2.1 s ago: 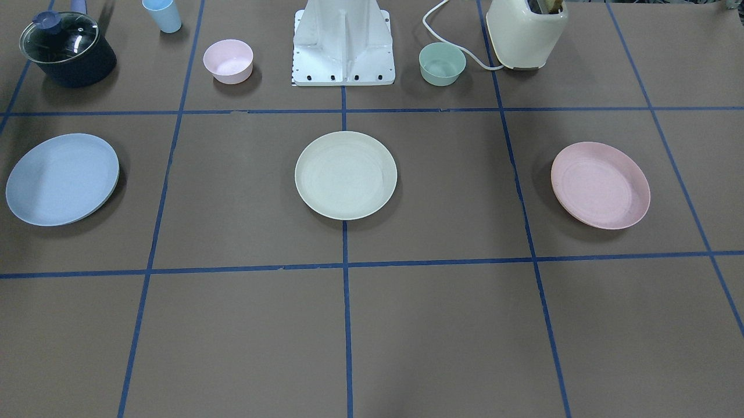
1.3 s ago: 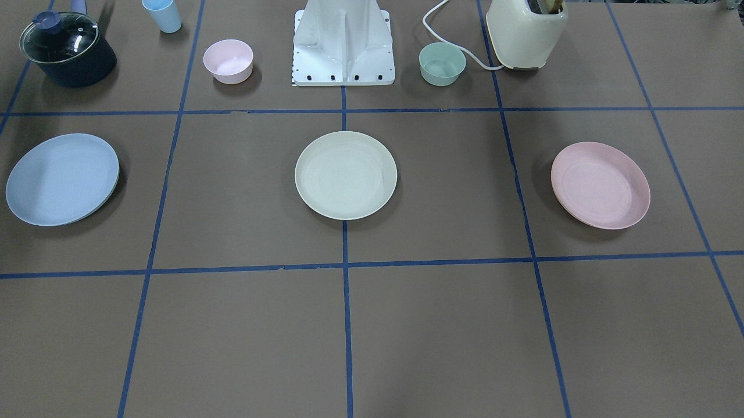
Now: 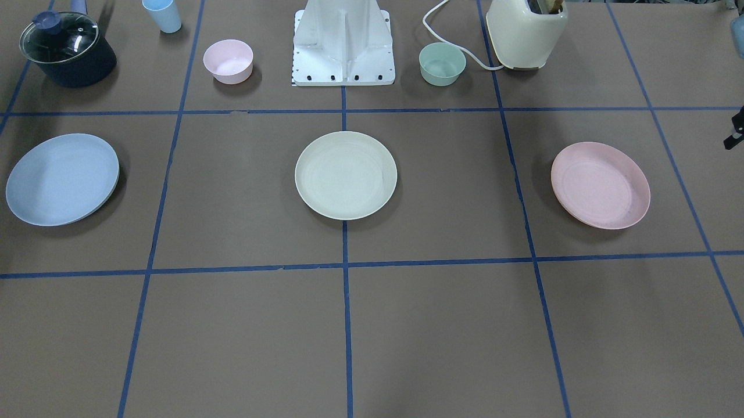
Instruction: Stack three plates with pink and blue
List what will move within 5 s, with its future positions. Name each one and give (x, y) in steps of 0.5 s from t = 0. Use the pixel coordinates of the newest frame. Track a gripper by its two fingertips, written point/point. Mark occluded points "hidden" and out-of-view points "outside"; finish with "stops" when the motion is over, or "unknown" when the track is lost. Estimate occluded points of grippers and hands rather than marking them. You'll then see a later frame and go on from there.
pink plate: (601, 185) (601, 185) (601, 185) (601, 185) (600, 181) (599, 176) (585, 176) (550, 176) (467, 169) (385, 163) (348, 164)
robot's left gripper: outside/(726, 148) (712, 178)/(673, 166) (680, 182)/(645, 169) (663, 186)/(630, 172) (656, 191)/(631, 179) (643, 191)/(635, 187) (635, 191)/(632, 190) (606, 182)/(604, 182) (532, 171)/(530, 170) (423, 161)/(421, 161) (396, 164)/(394, 163)

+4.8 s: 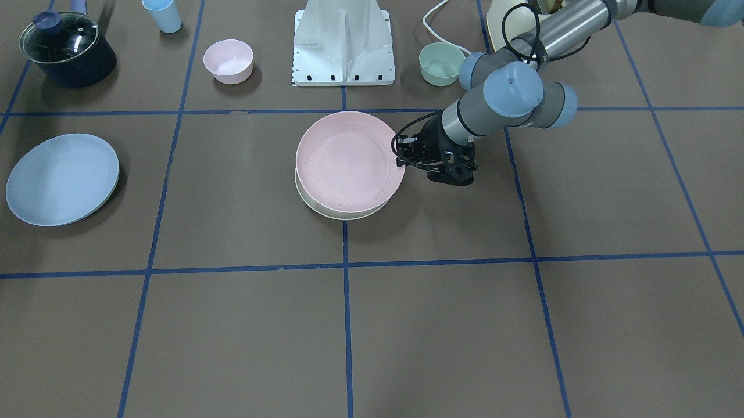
blue plate: (63, 179) (63, 179) (63, 179) (63, 179) (63, 179) (74, 184) (89, 190) (104, 196) (174, 189) (276, 175) (333, 164)
robot's left gripper: (400, 164)/(398, 164) (392, 162)/(389, 162) (396, 157)/(375, 149) (406, 154)/(375, 141) (409, 155)/(377, 142) (410, 156)/(379, 143) (411, 156)/(380, 143) (419, 157)/(389, 144) (476, 166)/(447, 150) (518, 174)/(488, 158) (521, 174)/(491, 158)
robot's right gripper: outside outside outside outside (11, 191)/outside (31, 196)/outside (23, 201)/(16, 203) (36, 200)/(34, 200) (121, 196)/(120, 196) (227, 172)/(226, 172) (292, 155)/(290, 155)

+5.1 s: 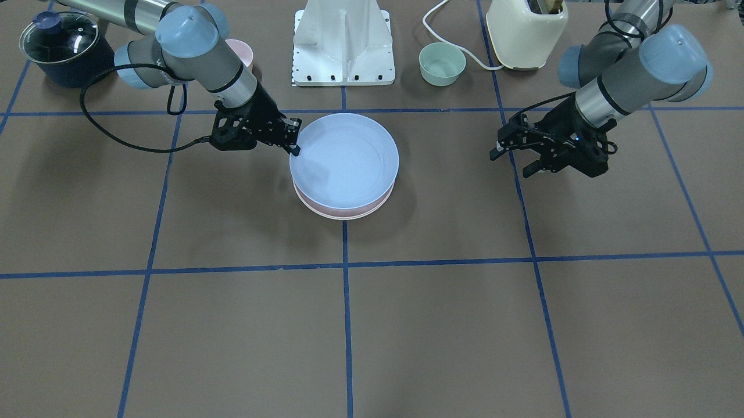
robot's left gripper: (521, 174)/(491, 158) (522, 174)/(491, 158) (521, 173)/(490, 156) (533, 176)/(503, 159) (604, 183)/(571, 163) (713, 190)/(671, 171) outside/(719, 172) stops
robot's right gripper: (296, 153)/(294, 153) (298, 150)/(296, 150) (303, 150)/(287, 150) (270, 155)/(236, 154) (138, 179)/(99, 182) outside outside outside outside outside outside

